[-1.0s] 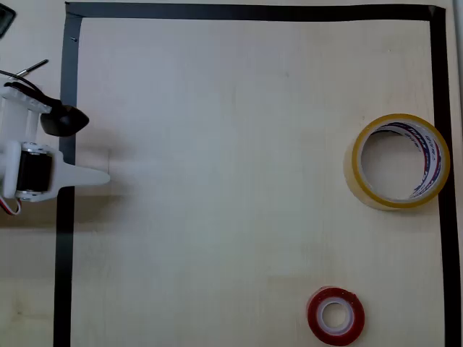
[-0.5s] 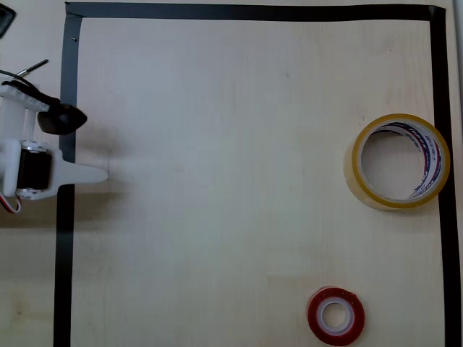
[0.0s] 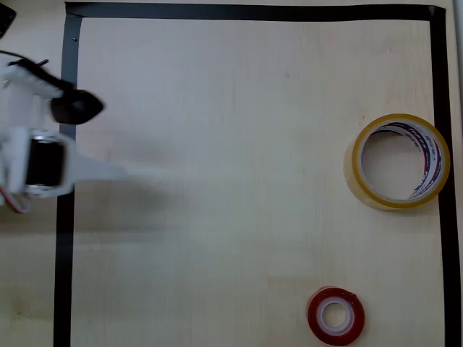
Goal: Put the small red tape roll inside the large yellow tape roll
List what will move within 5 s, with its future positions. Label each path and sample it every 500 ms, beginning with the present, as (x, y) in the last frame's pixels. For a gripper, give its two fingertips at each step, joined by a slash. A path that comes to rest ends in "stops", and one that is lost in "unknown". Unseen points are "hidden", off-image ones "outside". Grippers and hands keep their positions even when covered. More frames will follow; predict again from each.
small red tape roll: (336, 316) (336, 316) (336, 316) (337, 316) (338, 316) (339, 317) (339, 317) (339, 317) (311, 291) (304, 281) (304, 281)
gripper: (130, 170)/(130, 170) (248, 193)/(248, 193) (301, 256)/(301, 256) (330, 296)/(330, 296) (331, 312)/(331, 312) (336, 319)/(346, 333) (324, 289)/(343, 309) (310, 285)/(326, 302) (295, 276)/(296, 277) (250, 240)/(250, 240) (250, 249)/(276, 266)

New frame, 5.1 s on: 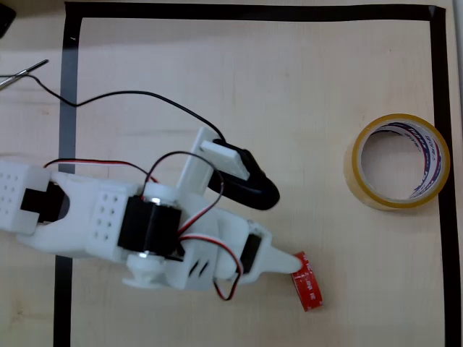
small red tape roll: (304, 281) (294, 283) (284, 285) (270, 259) (248, 192) (298, 160) (367, 158) (372, 153) (386, 152) (390, 155) (387, 155)
gripper: (252, 245)/(291, 266) (284, 267)/(340, 278) (286, 271)/(324, 277) (269, 261)/(281, 263) (243, 182)/(255, 182) (300, 146)/(311, 143) (376, 139)/(386, 136) (385, 142)/(394, 139) (377, 131)/(397, 124) (333, 131)/(333, 130) (228, 111)/(228, 111)

